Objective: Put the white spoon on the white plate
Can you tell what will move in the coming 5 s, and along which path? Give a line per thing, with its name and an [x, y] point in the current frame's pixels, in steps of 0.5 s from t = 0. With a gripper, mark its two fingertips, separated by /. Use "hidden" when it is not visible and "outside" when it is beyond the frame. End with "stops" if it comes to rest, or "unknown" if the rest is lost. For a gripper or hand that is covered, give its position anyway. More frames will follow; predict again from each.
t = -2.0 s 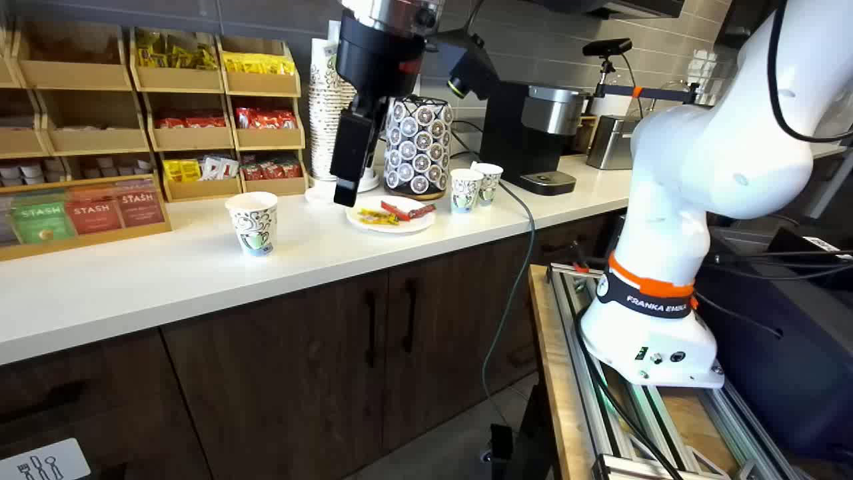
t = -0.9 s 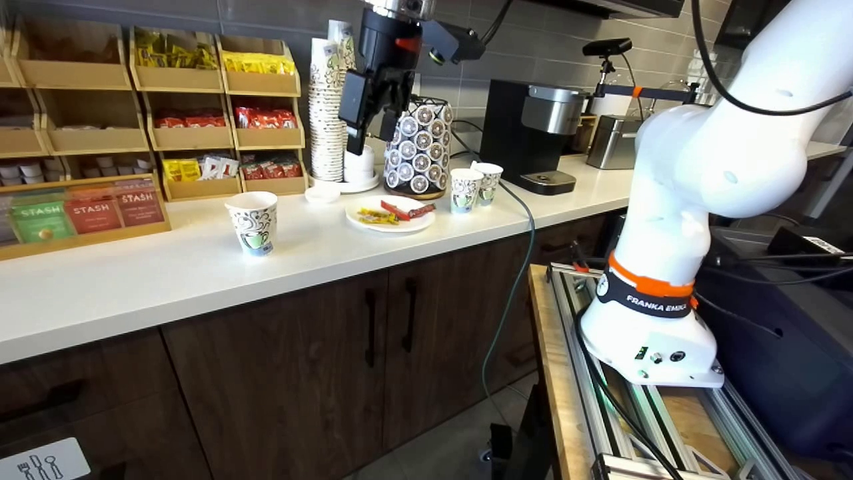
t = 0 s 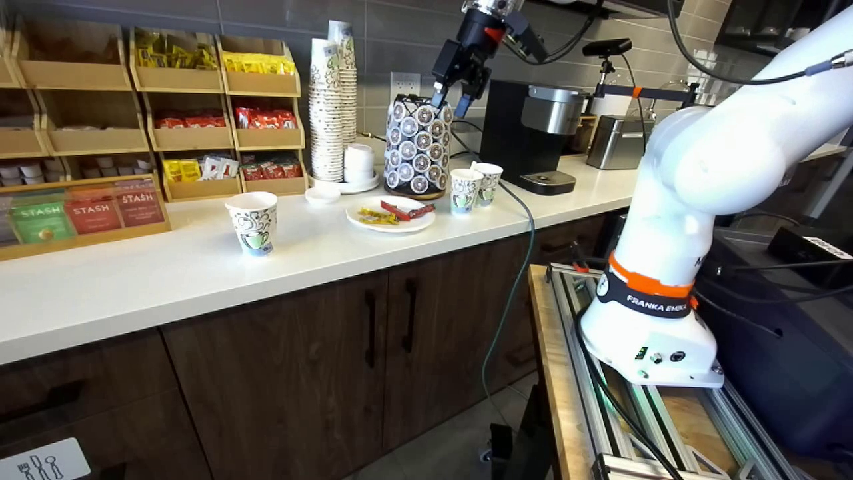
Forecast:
gripper: [458, 117]/[436, 109] [492, 129]/[474, 119] [494, 142]/[474, 135] [494, 143]/[474, 136] [494, 141]/[474, 133] [489, 154]/[469, 146] [482, 163]/[463, 155] [477, 168]/[460, 161] [473, 168]/[461, 163] [475, 166]/[464, 162] [480, 169]/[469, 165]

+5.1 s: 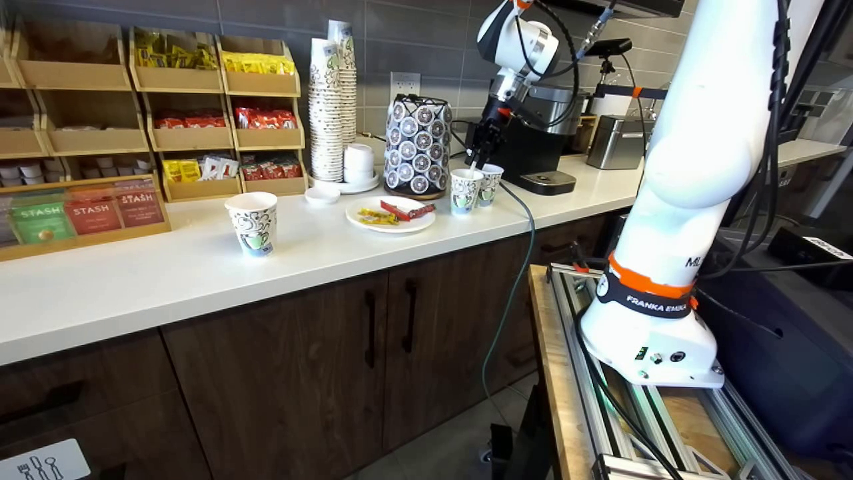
white plastic spoon: [465, 185] [465, 185] [464, 185] [464, 185] [463, 185] [463, 185] [465, 182] [465, 162] [462, 142] [452, 153] [432, 163]
gripper: [479, 169]/[469, 165] [480, 167]/[469, 164] [474, 167]/[466, 164] [471, 167]/[463, 165] [466, 167]/[460, 165] [463, 167]/[462, 167] [467, 163]/[467, 163] [470, 140]/[469, 140] [469, 116]/[468, 116] [465, 129]/[464, 129] [451, 153]/[450, 152]

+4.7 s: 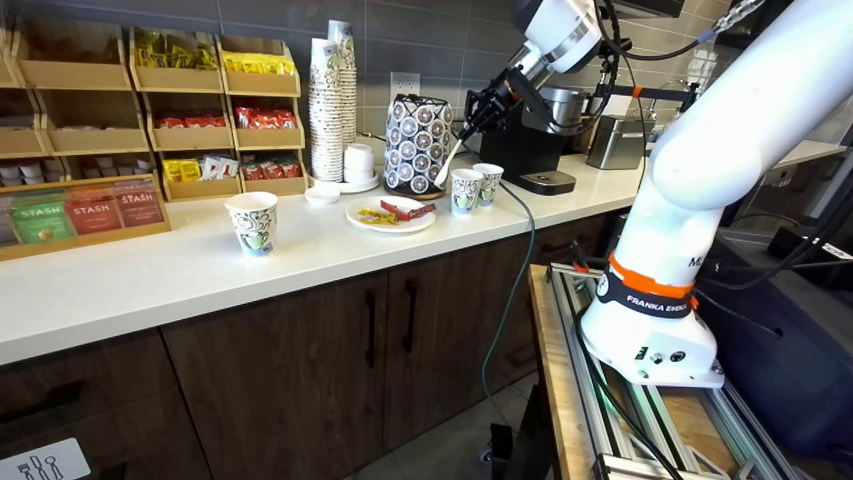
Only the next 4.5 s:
white plastic spoon: [448, 161] [425, 164] [419, 169] [422, 174] [415, 193] [410, 210] [409, 220] stops
gripper: [462, 140]/[460, 139] [444, 150]/[443, 149] [439, 155]/[438, 153] [443, 159]/[443, 158] [432, 181]/[431, 179] [433, 197]/[424, 184] [420, 198]/[400, 170] [416, 162]/[397, 138] [449, 131]/[435, 117] [495, 100]/[487, 86]

